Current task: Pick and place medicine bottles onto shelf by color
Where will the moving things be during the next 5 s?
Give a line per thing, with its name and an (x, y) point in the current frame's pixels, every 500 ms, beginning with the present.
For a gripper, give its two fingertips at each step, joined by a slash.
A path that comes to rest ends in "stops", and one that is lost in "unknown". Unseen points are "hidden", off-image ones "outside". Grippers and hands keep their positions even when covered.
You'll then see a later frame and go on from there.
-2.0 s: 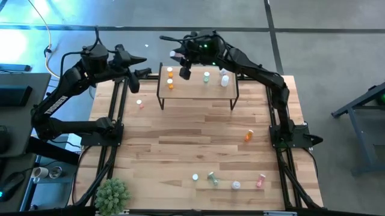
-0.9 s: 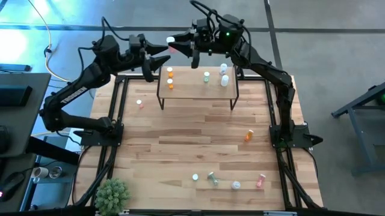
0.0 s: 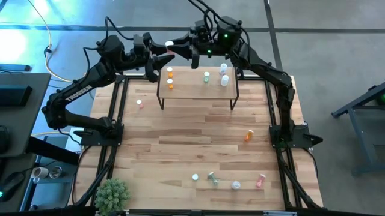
pink bottle with white cap: (170, 48) (170, 50) (171, 51) (170, 50) (171, 52) (177, 56) (182, 61) (184, 64) stops
robot's left gripper: (173, 48)/(174, 55) (174, 50)/(174, 54) (174, 50)/(175, 54) (173, 50)/(175, 54) (171, 50)/(173, 54) (178, 56)/(180, 59) (183, 61)/(184, 64) (186, 63)/(187, 66) (186, 63)/(187, 67) stops
robot's right gripper: (169, 47)/(169, 44) (169, 49)/(169, 46) (169, 51)/(169, 47) (171, 54)/(172, 47) (180, 47)/(181, 40) (184, 48)/(184, 40) (186, 59)/(186, 52) (185, 66)/(185, 58) stops

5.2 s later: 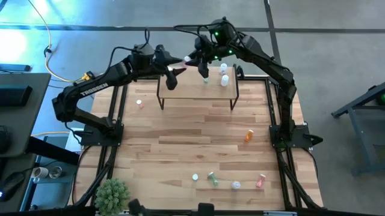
pink bottle with white cap: (186, 62) (189, 56) (188, 62) (186, 70) (186, 72) (187, 73) stops
robot's left gripper: (182, 61)/(185, 69) (170, 56)/(174, 64) (163, 52)/(168, 61) stops
robot's right gripper: (186, 63)/(186, 60) (188, 57)/(190, 54) (185, 64)/(187, 61) (184, 70)/(186, 67) (186, 74)/(187, 71) (185, 75)/(187, 72) (185, 77)/(187, 74) (185, 76)/(187, 73) (185, 76)/(188, 72) (184, 72)/(187, 68) (189, 59)/(192, 55)

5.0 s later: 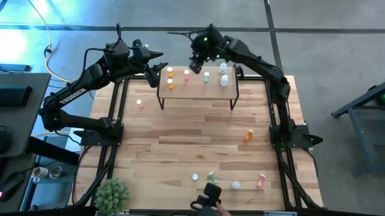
robot's right gripper: (189, 59)/(192, 55) (203, 56)/(205, 51) (208, 69)/(209, 63) (207, 75)/(207, 69) (206, 77)/(206, 71) (205, 78)/(206, 72) (205, 78)/(206, 74) (206, 75)/(206, 71) (206, 76)/(207, 71) (206, 75)/(206, 70) (204, 69)/(206, 64)

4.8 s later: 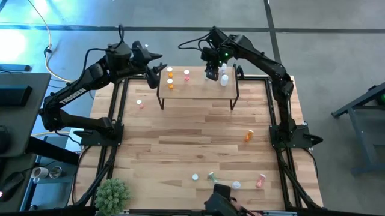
robot's left gripper: (162, 56)/(167, 65) (154, 61)/(159, 70) (147, 72)/(150, 81) (146, 84)/(149, 92) stops
robot's right gripper: (205, 72)/(206, 67) (202, 69)/(205, 65) (199, 85)/(201, 80) (201, 107)/(202, 102) (206, 121)/(208, 116) (225, 133)/(227, 128) (243, 148)/(244, 142) (243, 168)/(243, 160) (238, 183)/(238, 175) (237, 188)/(237, 180) (237, 190)/(237, 181)

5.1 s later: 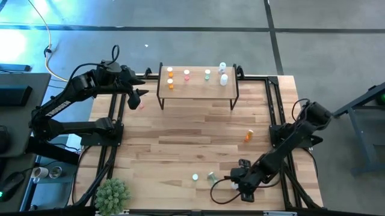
white medicine bottle: (236, 185) (235, 185) (231, 178) (222, 161) (221, 130) (226, 101) (229, 88) (227, 87) (225, 89) hidden hidden
robot's right gripper: (237, 190)/(236, 181) (236, 189)/(236, 181) (234, 186)/(234, 181) (220, 167)/(222, 163) (217, 132)/(220, 129) (225, 101)/(228, 99) (231, 85)/(234, 83) (226, 88)/(230, 84) (224, 92)/(227, 89) stops

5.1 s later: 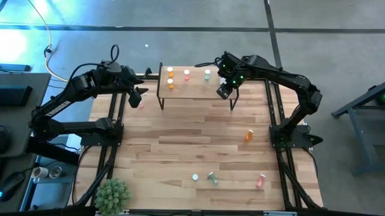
robot's left gripper: (144, 83)/(148, 90) (144, 83)/(148, 90) (139, 86)/(143, 93) (136, 96)/(141, 101) (143, 102)/(148, 106) (138, 102)/(144, 104) (136, 103)/(143, 104) (135, 102)/(143, 103) (135, 103)/(142, 104) (137, 104)/(144, 105) (138, 104)/(144, 106)
robot's right gripper: (223, 91)/(227, 87) (222, 89)/(226, 85) (220, 79)/(225, 75) (221, 67)/(226, 62) stops

